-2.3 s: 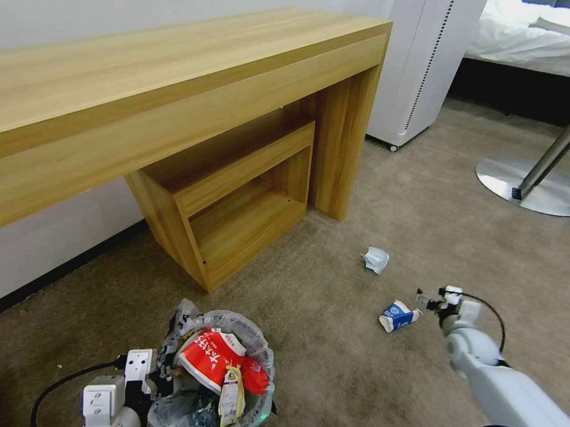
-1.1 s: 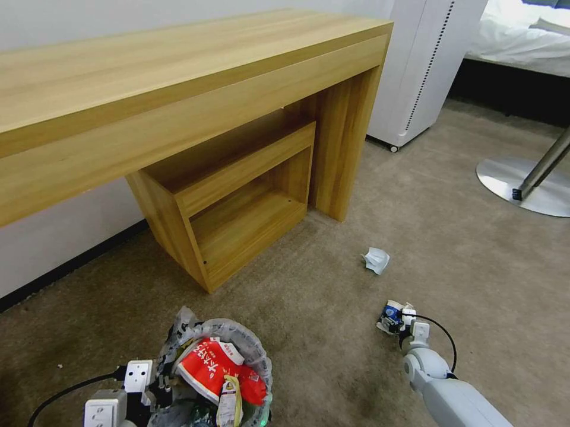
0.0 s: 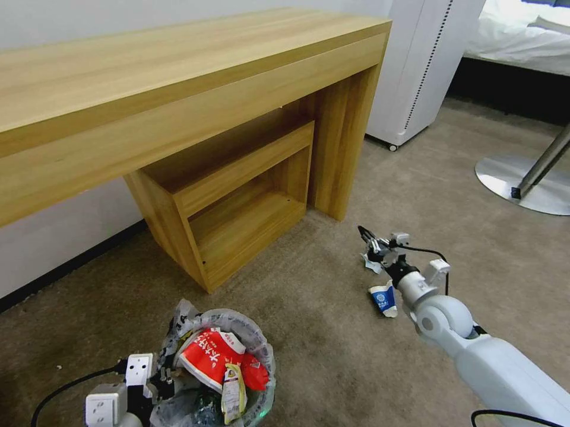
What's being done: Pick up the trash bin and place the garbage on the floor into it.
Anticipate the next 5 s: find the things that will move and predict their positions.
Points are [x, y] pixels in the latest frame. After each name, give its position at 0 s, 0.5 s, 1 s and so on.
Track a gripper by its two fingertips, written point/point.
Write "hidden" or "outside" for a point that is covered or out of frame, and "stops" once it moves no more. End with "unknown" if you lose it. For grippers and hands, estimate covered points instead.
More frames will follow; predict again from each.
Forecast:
blue and white paper cup: [384, 299] [384, 299] [384, 299] [384, 299] [384, 299] [383, 299] [378, 291] [369, 276] [332, 270] [255, 278] [224, 326]
robot's left gripper: [170, 358]/[170, 358] [170, 359]/[170, 359] [172, 360]/[172, 360] [172, 362]/[172, 362] [170, 363]/[171, 363] [171, 362]/[171, 362] [171, 363]/[171, 363] [170, 361]/[170, 361] [171, 350]/[171, 350] [171, 344]/[172, 344] [167, 352]/[167, 352]
robot's right gripper: [361, 227]/[361, 227] [399, 262]/[389, 262] [417, 280]/[389, 280] [422, 299]/[391, 297] [414, 304]/[384, 303] [407, 298]/[382, 297] [394, 296]/[383, 296] [387, 288]/[387, 288] [337, 213]/[337, 213] [260, 241]/[260, 242] [226, 321]/[225, 321]

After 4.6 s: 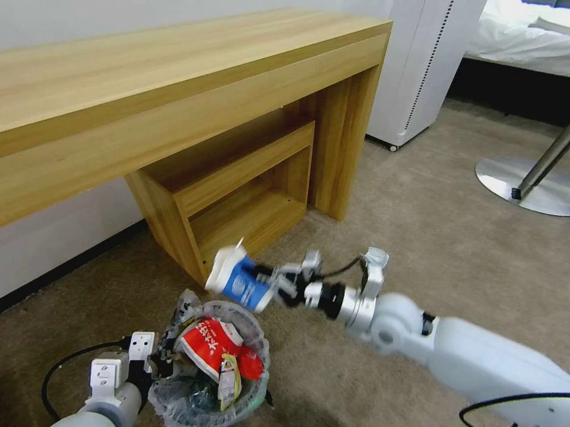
blue and white paper cup: [240, 279] [220, 338] [223, 356] [226, 350] [226, 355] [228, 359] [228, 357] [229, 355] [229, 357] [229, 363] [227, 365]
light blue face mask: [376, 260] [376, 260] [376, 260] [375, 260] [368, 258] [339, 251] [323, 255] [307, 259] [302, 274] [304, 293] [304, 293]
trash bin with plastic liner: [210, 363] [208, 372] [206, 374] [208, 368] [206, 369] [208, 370] [210, 369] [211, 369] [211, 371] [211, 374] [208, 377]
robot's left gripper: [171, 343]/[171, 343] [167, 353]/[167, 353] [165, 356]/[165, 356] [168, 350]/[168, 350] [166, 349]/[166, 349] [166, 351]/[166, 351] [166, 345]/[166, 345] [167, 350]/[167, 350] [166, 356]/[166, 356] [167, 357]/[167, 357] [163, 363]/[164, 363]
robot's right gripper: [244, 269]/[244, 269] [225, 325]/[225, 325] [226, 311]/[216, 328] [320, 199]/[291, 210] [450, 230]/[409, 230] [456, 246]/[414, 247] [441, 252]/[401, 254] [434, 258]/[395, 261] [422, 244]/[385, 250] [399, 241]/[367, 249] [357, 247]/[331, 254]

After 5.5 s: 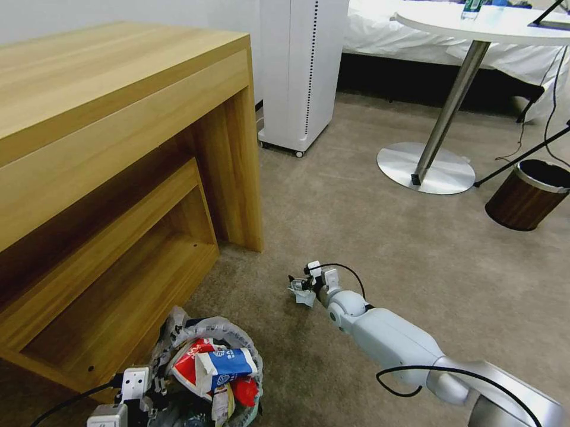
blue and white paper cup: [224, 368] [226, 369] [227, 370] [229, 371] [229, 373] [230, 370] [232, 362] [227, 362] [224, 382] [220, 384] [217, 374]
light blue face mask: [304, 293] [304, 293] [304, 293] [304, 289] [307, 283] [300, 263] [267, 245] [216, 320] [214, 340] [185, 365] [193, 349]
trash bin with plastic liner: [205, 379] [206, 380] [208, 380] [209, 381] [209, 383] [210, 380] [211, 374] [205, 379] [204, 394] [204, 395] [199, 389]
robot's left gripper: [161, 365]/[161, 365] [163, 368]/[163, 368] [164, 367]/[164, 367] [165, 368]/[165, 368] [166, 369]/[166, 369] [167, 371]/[167, 371] [168, 357]/[168, 357] [162, 360]/[162, 360] [159, 383]/[160, 383] [156, 381]/[156, 381] [154, 375]/[155, 375]
robot's right gripper: [313, 267]/[288, 275] [318, 281]/[293, 290] [315, 289]/[291, 299] [319, 291]/[299, 299] [315, 290]/[308, 293] [318, 280]/[318, 280] [293, 238]/[293, 238] [234, 328]/[234, 328] [233, 346]/[232, 347] [205, 369]/[204, 372] [217, 353]/[210, 386]

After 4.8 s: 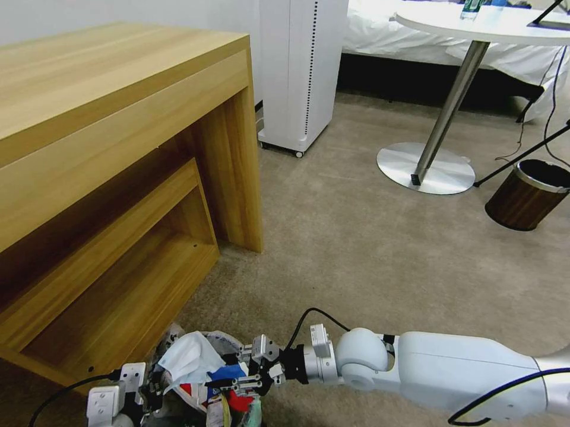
blue and white paper cup: [219, 380] [213, 366] [218, 358] [232, 353] [255, 344] [280, 333] [294, 326] [302, 316] [303, 309] [300, 303] [297, 298]
light blue face mask: [191, 359] [197, 334] [204, 324] [221, 319] [245, 310] [270, 302] [285, 295] [293, 286] [294, 277] [291, 268] [287, 259]
trash bin with plastic liner: [203, 393] [193, 383] [199, 376] [213, 372] [236, 363] [261, 353] [277, 347] [286, 335] [290, 328] [292, 325] [293, 322]
robot's left gripper: [156, 379]/[156, 379] [147, 364]/[148, 364] [156, 362]/[156, 362] [173, 355]/[173, 355] [206, 328]/[206, 328] [234, 318]/[234, 318] [241, 321]/[241, 321] [249, 307]/[249, 307] [260, 307]/[260, 307] [252, 306]/[269, 307] [222, 294]/[258, 295]
robot's right gripper: [212, 364]/[207, 385] [225, 331]/[213, 376] [258, 298]/[245, 342] [328, 252]/[312, 294] [354, 216]/[332, 248] [357, 219]/[335, 250] [358, 221]/[335, 251] [356, 226]/[333, 256] [354, 230]/[332, 261] [352, 236]/[331, 267] [361, 239]/[339, 271]

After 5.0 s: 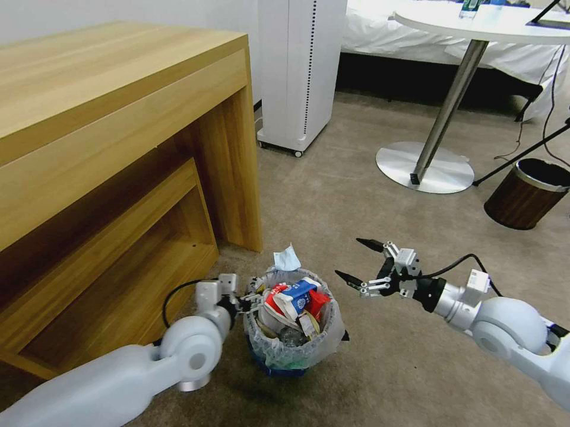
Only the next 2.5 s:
robot's left gripper: [222, 294]/[258, 295] [141, 283]/[185, 285] [39, 271]/[106, 266] [30, 293]/[100, 277] [83, 301]/[142, 287] [82, 301]/[141, 288]
robot's right gripper: [361, 239]/[339, 271] [387, 215]/[360, 240] [532, 195]/[478, 195] [567, 252]/[507, 238] outside/[536, 253] outside/[534, 256]

